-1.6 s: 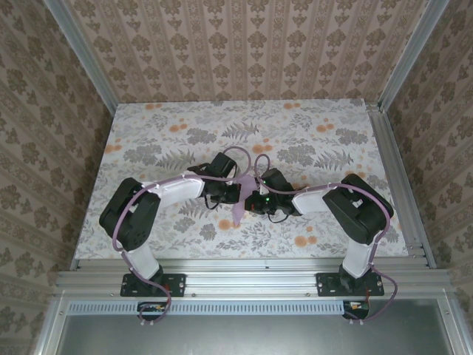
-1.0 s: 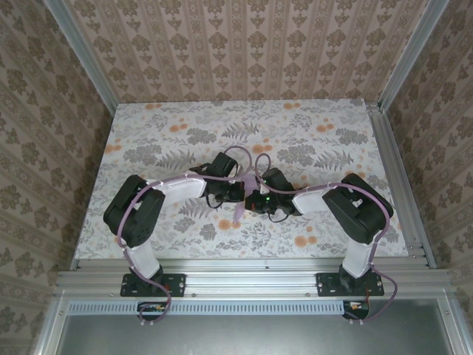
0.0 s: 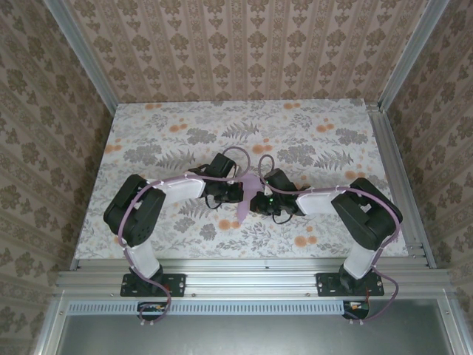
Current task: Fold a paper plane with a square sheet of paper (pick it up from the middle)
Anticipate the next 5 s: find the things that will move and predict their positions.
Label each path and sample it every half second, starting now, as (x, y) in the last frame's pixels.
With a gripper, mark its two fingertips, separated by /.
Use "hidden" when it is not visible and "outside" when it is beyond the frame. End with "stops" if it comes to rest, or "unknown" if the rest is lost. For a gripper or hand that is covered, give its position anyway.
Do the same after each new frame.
robot's left gripper: (240, 198)/(241, 198) (244, 198)/(244, 198) (249, 198)/(249, 198) (249, 198)/(249, 198) (250, 198)/(250, 198) (250, 200)/(251, 200) (251, 204)/(251, 204) (251, 201)/(251, 201) (253, 201)/(253, 201) stops

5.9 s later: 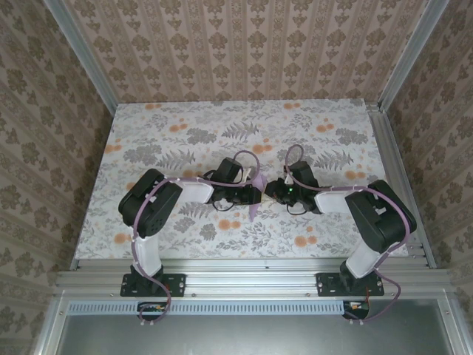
robot's left gripper: (257, 201)/(261, 200) (258, 202)/(259, 202) (258, 202)/(258, 202) (257, 202)/(258, 202) (255, 202)/(258, 202) (247, 206)/(256, 209) (244, 212)/(250, 215) stops

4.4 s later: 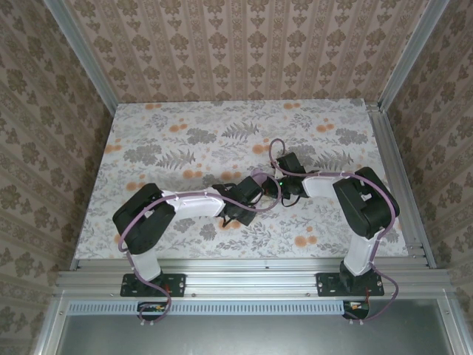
robot's left gripper: (243, 212)/(248, 215) (243, 210)/(249, 214) (244, 210)/(251, 214) (239, 193)/(244, 194) (246, 198)/(249, 198) (247, 202)/(249, 203) stops
robot's right gripper: (262, 191)/(262, 191) (262, 190)/(262, 190) (260, 187)/(260, 187) (259, 187)/(260, 187) (260, 187)/(260, 187) (259, 187)/(260, 187) (259, 187)/(260, 187) (262, 189)/(264, 189) (265, 192)/(268, 193) (251, 193)/(253, 194) (252, 190)/(253, 190)

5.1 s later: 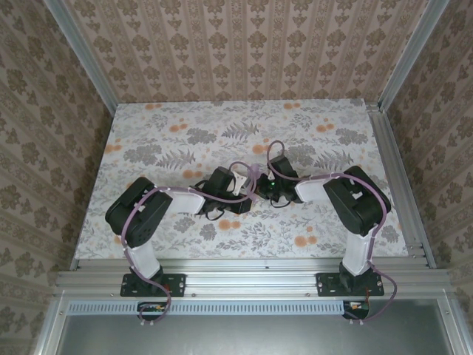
robot's left gripper: (248, 205)/(250, 206) (247, 205)/(250, 206) (247, 206)/(249, 207) (246, 206)/(248, 207) (245, 207)/(247, 207) (245, 207)/(247, 208) (245, 207)/(247, 207) (244, 207)/(246, 209) (239, 213)/(242, 214) (241, 207)/(244, 208) (242, 209)/(243, 209)
robot's right gripper: (252, 189)/(253, 190) (246, 186)/(247, 187) (248, 188)/(248, 188) (250, 181)/(250, 181) (255, 169)/(255, 169) (267, 158)/(268, 158) (253, 180)/(254, 180) (250, 192)/(250, 193) stops

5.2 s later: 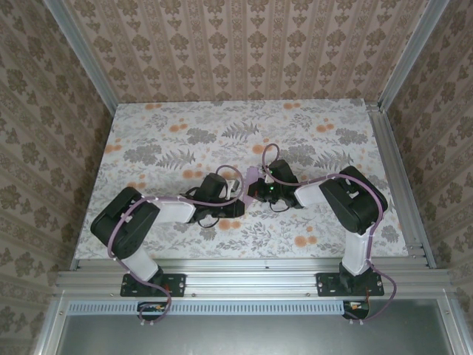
robot's left gripper: (243, 210)/(244, 210) (244, 212)/(246, 212) (243, 217)/(244, 217) (246, 220)/(247, 220) (244, 218)/(246, 218) (247, 208)/(248, 208) (252, 215)/(254, 215) (254, 221)/(256, 222) (250, 215)/(252, 215) (234, 190)/(240, 190) (239, 184)/(246, 184)
robot's right gripper: (248, 193)/(248, 193) (248, 193)/(248, 193) (248, 193)/(249, 193) (248, 193)/(249, 193) (248, 193)/(249, 193) (248, 193)/(249, 193) (249, 193)/(249, 193) (249, 193)/(250, 193) (252, 192)/(253, 192) (261, 187)/(265, 189) (271, 191)/(277, 194)

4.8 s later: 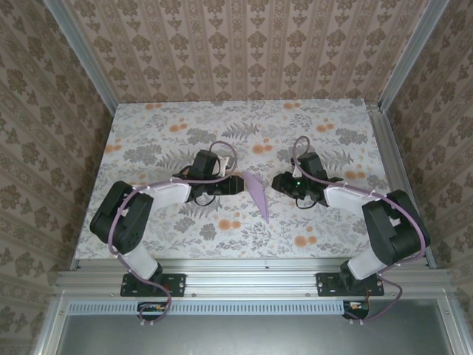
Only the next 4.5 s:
purple folded paper: (257, 193) (258, 194) (258, 195) (257, 196) (257, 196) (255, 199) (253, 201) stops
robot's left gripper: (237, 187)/(244, 187) (239, 182)/(246, 182) (235, 186)/(244, 185) (233, 189)/(243, 188) (241, 194)/(247, 193) (243, 196)/(244, 195) (239, 201)/(240, 201) stops
robot's right gripper: (272, 185)/(278, 188) (261, 192)/(268, 195) (251, 197)/(258, 198) (251, 200)/(257, 200) (253, 200)/(258, 200) (259, 196)/(267, 197) (254, 201)/(265, 201) (253, 209)/(264, 209) (248, 213)/(259, 212) (246, 215)/(256, 213)

